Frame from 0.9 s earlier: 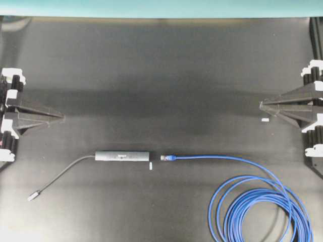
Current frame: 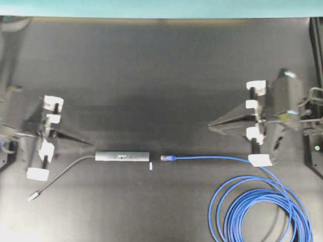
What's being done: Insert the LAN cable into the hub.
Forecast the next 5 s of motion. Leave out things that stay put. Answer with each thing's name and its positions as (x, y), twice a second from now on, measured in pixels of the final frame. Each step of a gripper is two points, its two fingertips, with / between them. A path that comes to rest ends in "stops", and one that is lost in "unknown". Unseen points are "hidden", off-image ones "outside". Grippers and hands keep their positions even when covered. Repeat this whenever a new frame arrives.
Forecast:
silver USB hub: (122, 156) (122, 156) (122, 156) (120, 158) (117, 160) (114, 161) (111, 157) (108, 153) (108, 151) (117, 152) (121, 152)
blue LAN cable plug: (169, 158) (169, 158) (169, 158) (169, 158) (169, 158) (169, 158) (169, 158) (169, 159) (168, 159) (163, 158) (159, 154)
robot's left gripper: (100, 138)/(98, 146) (109, 137)/(104, 161) (124, 141)/(121, 164) (133, 142)/(132, 164) (133, 153)/(132, 164) (131, 151)/(130, 162) (123, 142)/(121, 154) (124, 143)/(122, 155) (124, 143)/(123, 156) (138, 148)/(137, 160) (141, 145)/(139, 158)
robot's right gripper: (209, 129)/(209, 123) (201, 149)/(201, 115) (201, 149)/(202, 116) (203, 152)/(203, 119) (204, 153)/(204, 120) (202, 159)/(201, 127) (179, 168)/(179, 139) (171, 173)/(171, 148) (171, 165)/(171, 157) (162, 163)/(163, 154) (160, 158)/(160, 150)

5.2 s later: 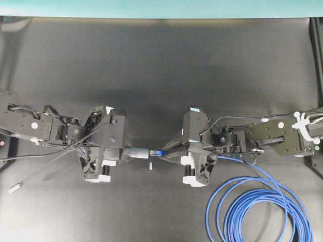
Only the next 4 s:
silver USB hub: (122, 152) (124, 150) (125, 151) (127, 152) (128, 153) (130, 153) (130, 151) (129, 151) (123, 156)
robot's left gripper: (141, 146)/(140, 158) (143, 144)/(141, 156) (146, 145)/(145, 157) (149, 146)/(148, 158) (152, 146)/(150, 158) (155, 146)/(153, 158) (159, 145)/(157, 157) (152, 146)/(151, 158) (144, 150)/(142, 162)
robot's right gripper: (159, 158)/(159, 149) (158, 158)/(158, 149) (158, 158)/(158, 149) (159, 158)/(160, 150) (160, 158)/(160, 150) (159, 157)/(160, 149) (157, 154)/(157, 146) (157, 155)/(157, 146) (163, 164)/(166, 133)

